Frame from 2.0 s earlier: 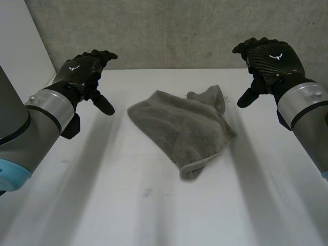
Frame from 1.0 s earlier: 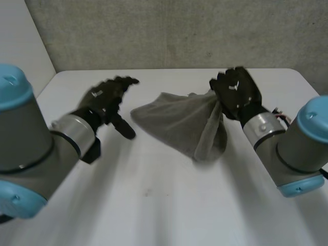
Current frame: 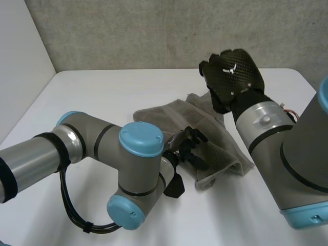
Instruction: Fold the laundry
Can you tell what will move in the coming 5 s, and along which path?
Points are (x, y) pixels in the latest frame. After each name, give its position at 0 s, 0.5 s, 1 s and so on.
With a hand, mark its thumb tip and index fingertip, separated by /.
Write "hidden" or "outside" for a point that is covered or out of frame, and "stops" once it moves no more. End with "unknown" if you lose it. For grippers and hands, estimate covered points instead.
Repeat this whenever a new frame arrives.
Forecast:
gray towel: (195, 136) (195, 136) (195, 136) (194, 135) (191, 129) (201, 117) (205, 109) (209, 100) (178, 107) (173, 101) (172, 115)
left black robot hand: (207, 168)/(207, 141) (179, 161)/(174, 124) (167, 176)/(162, 130) (169, 177)/(164, 129) (181, 180)/(177, 134) (206, 174)/(206, 139) (178, 141)/(180, 116) (151, 108)/(155, 93) (110, 64)/(122, 52) (127, 53)/(135, 38) (138, 98)/(146, 83)
right black robot hand: (215, 108)/(204, 79) (239, 166)/(231, 134) (238, 169)/(233, 136) (235, 177)/(229, 147) (228, 133)/(225, 120) (222, 102)/(216, 88) (237, 88)/(231, 75) (251, 75)/(246, 61) (243, 81)/(237, 69) (229, 55)/(222, 43) (234, 85)/(226, 72)

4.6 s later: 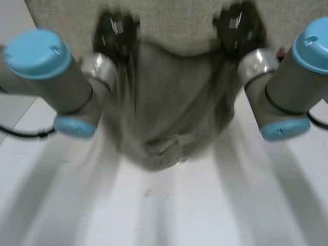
gray towel: (172, 100) (172, 118) (172, 136) (172, 146) (172, 149) (172, 149) (172, 142) (174, 152) (176, 156) (177, 146) (167, 143)
left black robot hand: (131, 51)/(137, 35) (139, 110)/(149, 95) (148, 169)/(160, 156) (137, 162)/(160, 134) (131, 147)/(156, 121) (128, 152)/(149, 136) (119, 128)/(134, 118) (102, 146)/(122, 127) (99, 155)/(119, 134) (109, 128)/(121, 117) (96, 108)/(105, 104)
right black robot hand: (227, 50)/(219, 37) (235, 94)/(227, 81) (244, 138)/(236, 125) (245, 158)/(234, 143) (242, 161)/(229, 144) (241, 162)/(228, 146) (245, 154)/(234, 140) (251, 153)/(241, 140) (255, 152)/(245, 139) (259, 145)/(251, 133) (271, 144)/(263, 132)

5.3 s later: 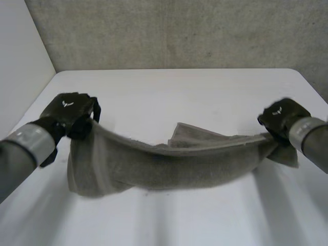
gray towel: (172, 160) (167, 20) (167, 118) (169, 119) (170, 117) (169, 114) (168, 111) (173, 130) (177, 147) (175, 141) (174, 137)
left black robot hand: (89, 126)/(96, 121) (54, 5)/(59, 0) (79, 126)/(84, 120) (75, 133)/(80, 127) (77, 134)/(82, 128) (83, 130)/(87, 123) (88, 126)/(92, 119) (79, 141)/(85, 132) (72, 152)/(81, 134) (82, 138)/(91, 103) (90, 133)/(99, 87)
right black robot hand: (272, 136)/(262, 124) (274, 23)/(269, 9) (241, 140)/(233, 120) (259, 140)/(254, 128) (263, 135)/(258, 126) (257, 127)/(251, 116) (251, 119)/(243, 107) (271, 132)/(259, 120) (288, 144)/(273, 126) (276, 132)/(265, 102) (270, 133)/(263, 107)

